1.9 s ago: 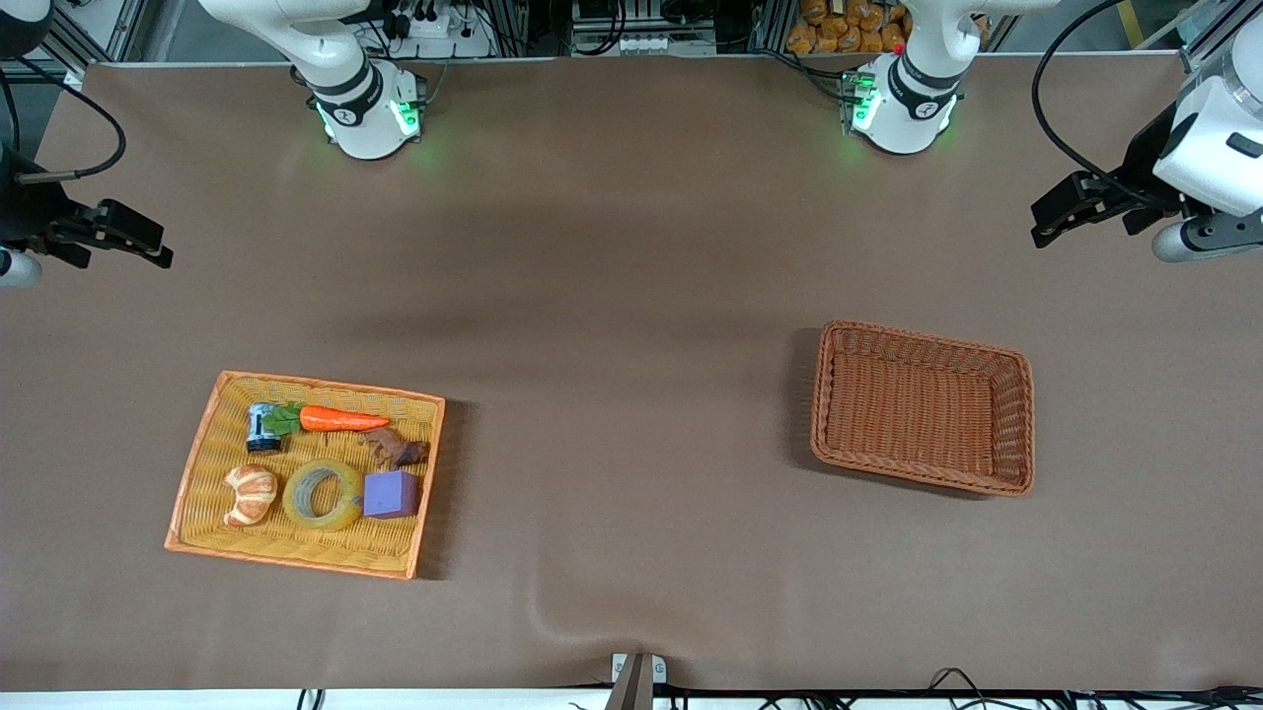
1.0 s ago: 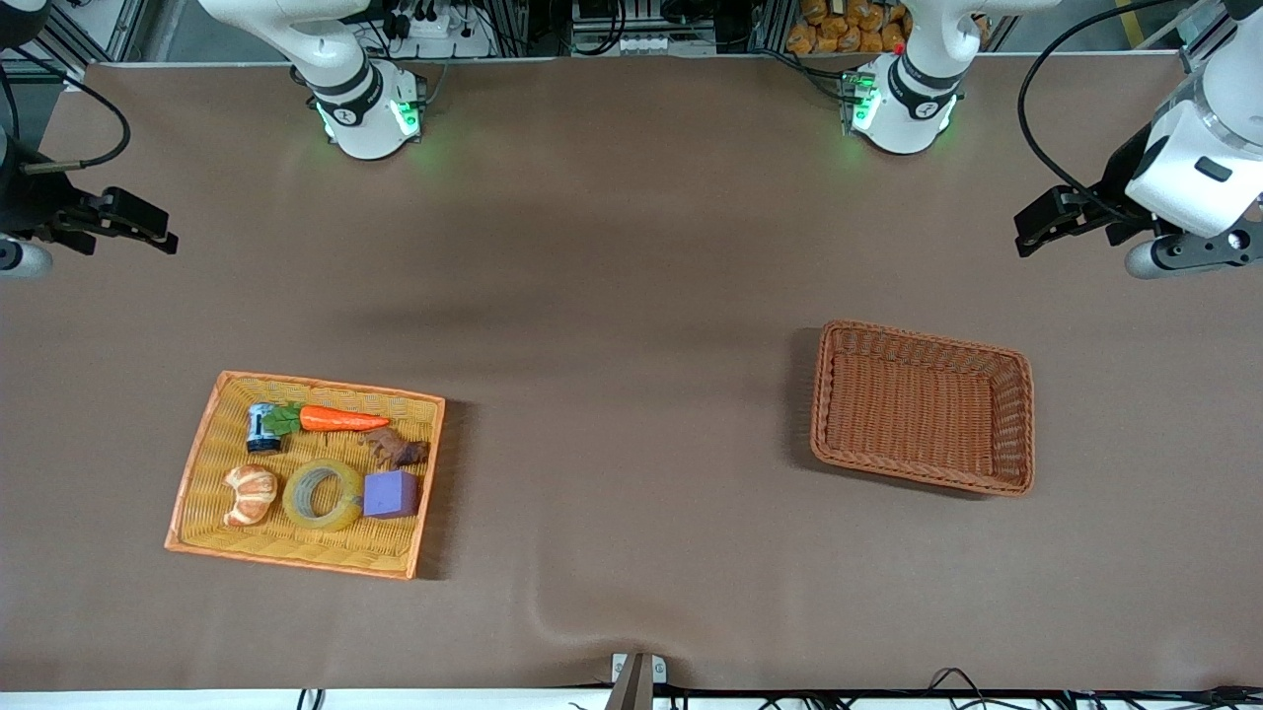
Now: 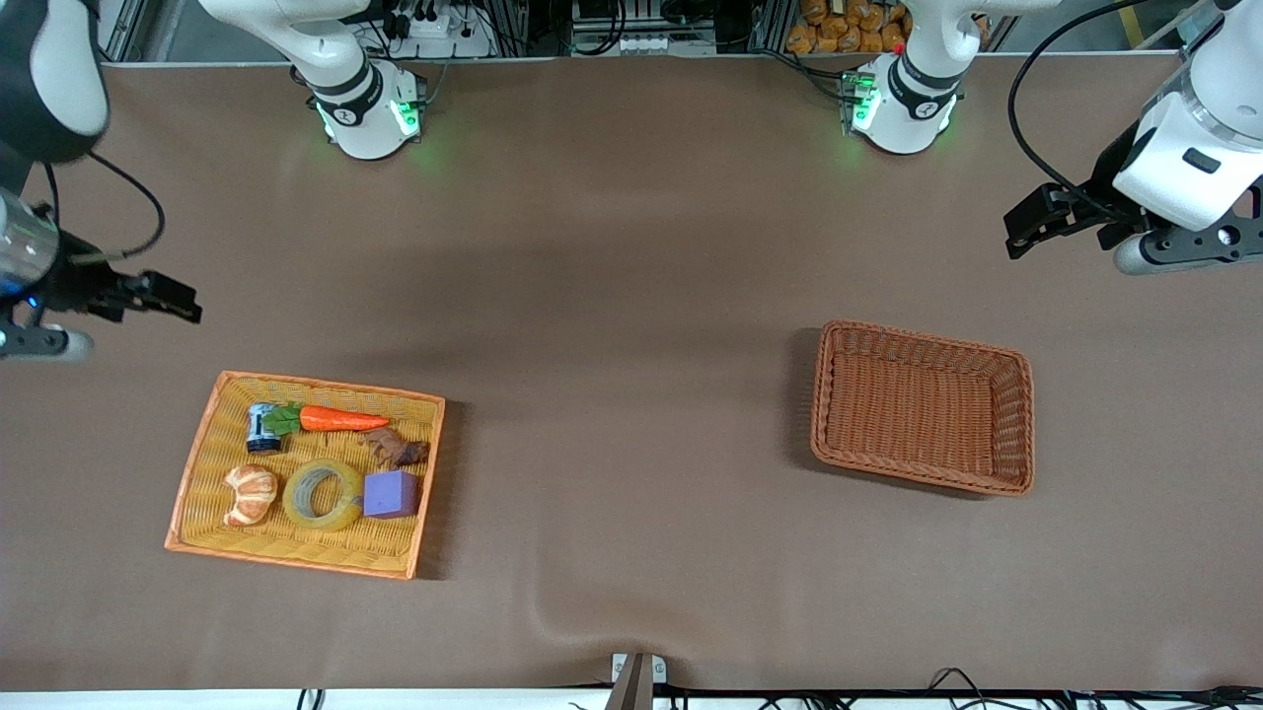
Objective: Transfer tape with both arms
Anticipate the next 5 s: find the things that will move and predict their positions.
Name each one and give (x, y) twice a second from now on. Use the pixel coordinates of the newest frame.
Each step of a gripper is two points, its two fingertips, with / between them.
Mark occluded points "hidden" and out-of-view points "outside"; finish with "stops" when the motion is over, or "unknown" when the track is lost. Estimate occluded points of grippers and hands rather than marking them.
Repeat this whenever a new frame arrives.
yellow tape roll: (324, 495) (324, 495) (324, 495) (321, 498) (316, 505) (310, 512) (334, 486) (458, 462) (571, 434) (638, 407) (652, 398)
robot's left gripper: (1013, 255)/(1096, 246) (1015, 255)/(1098, 246) (1015, 255)/(1098, 245) (1017, 253)/(1099, 244) (1017, 253)/(1099, 243) (1016, 253)/(1099, 243) (1017, 253)/(1099, 243) (1017, 252)/(1099, 243) (1013, 252)/(1095, 243) (996, 265)/(1077, 257) (963, 273)/(1042, 268)
robot's right gripper: (125, 316)/(196, 317) (177, 380)/(242, 381) (241, 429)/(296, 433) (250, 489)/(305, 492) (281, 509)/(300, 509) (271, 515)/(284, 516) (270, 490)/(284, 490) (427, 456)/(440, 461) (537, 428)/(548, 433) (616, 389)/(628, 392) (627, 379)/(641, 383)

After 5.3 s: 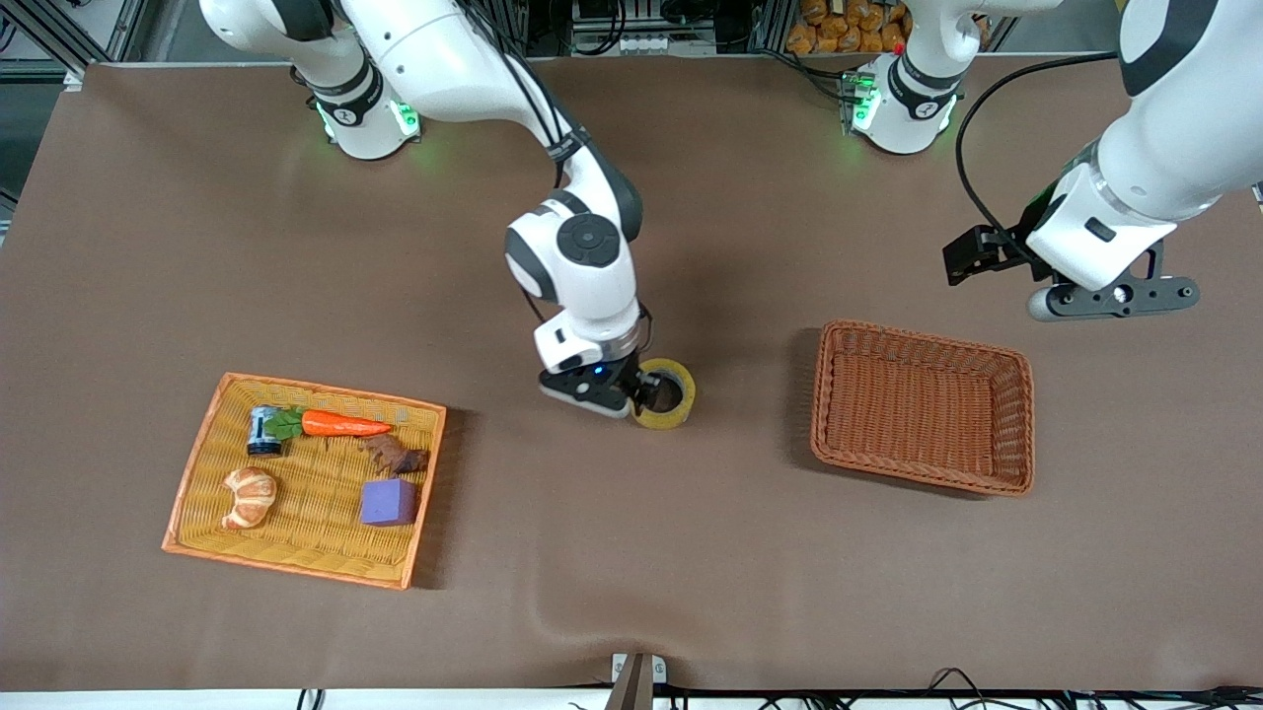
yellow tape roll: (661, 392) (661, 392) (661, 392) (661, 392) (671, 393) (694, 396) (717, 398) (782, 393) (853, 388) (890, 385) (890, 385)
robot's left gripper: (952, 281)/(1029, 276) (859, 323)/(930, 316) (699, 373)/(759, 359) (662, 396)/(717, 384) (655, 394)/(706, 383) (654, 385)/(685, 378) (724, 388)/(736, 384) (881, 391)/(894, 386) (907, 379)/(922, 373) (942, 377)/(1002, 355) (1019, 309)/(1101, 293)
robot's right gripper: (603, 399)/(636, 410) (463, 446)/(518, 467) (373, 423)/(431, 435) (250, 370)/(307, 370) (164, 319)/(226, 310) (99, 282)/(172, 270) (44, 251)/(130, 238) (44, 238)/(129, 227) (35, 231)/(120, 222) stops

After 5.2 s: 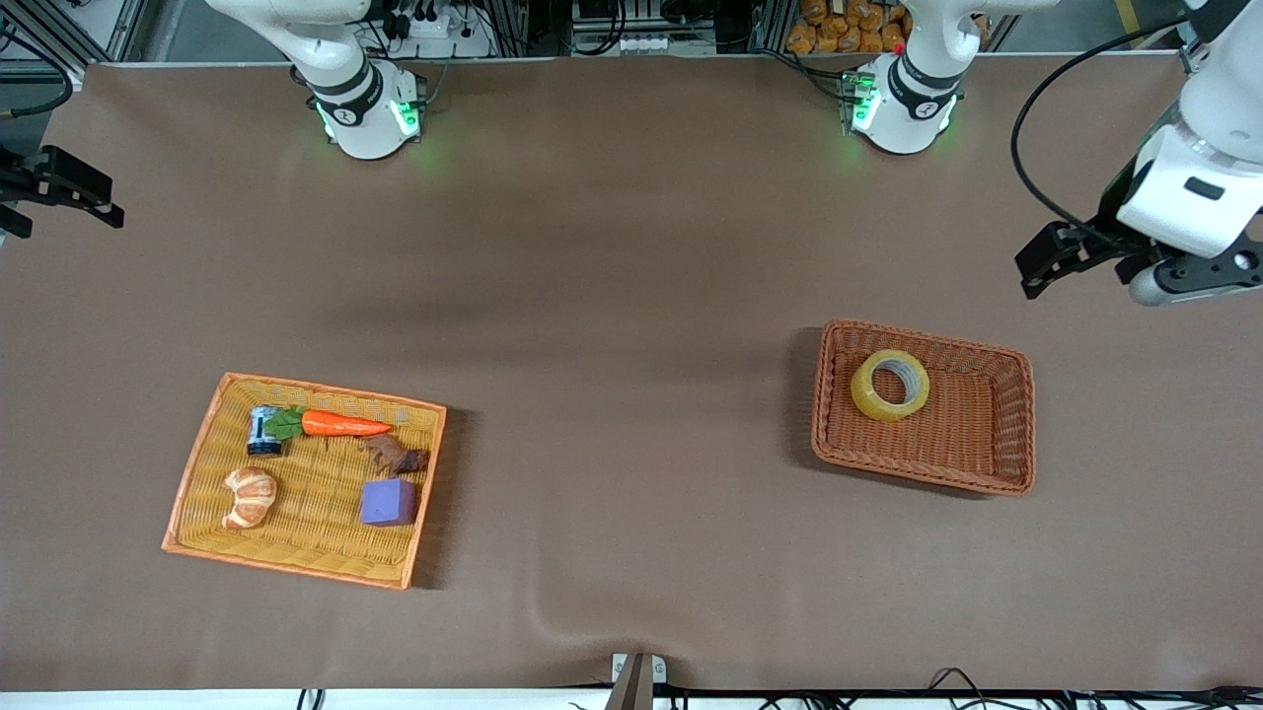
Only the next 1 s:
robot's left gripper: (1030, 295)/(1115, 281) (1066, 286)/(1151, 279) (1095, 284)/(1182, 278)

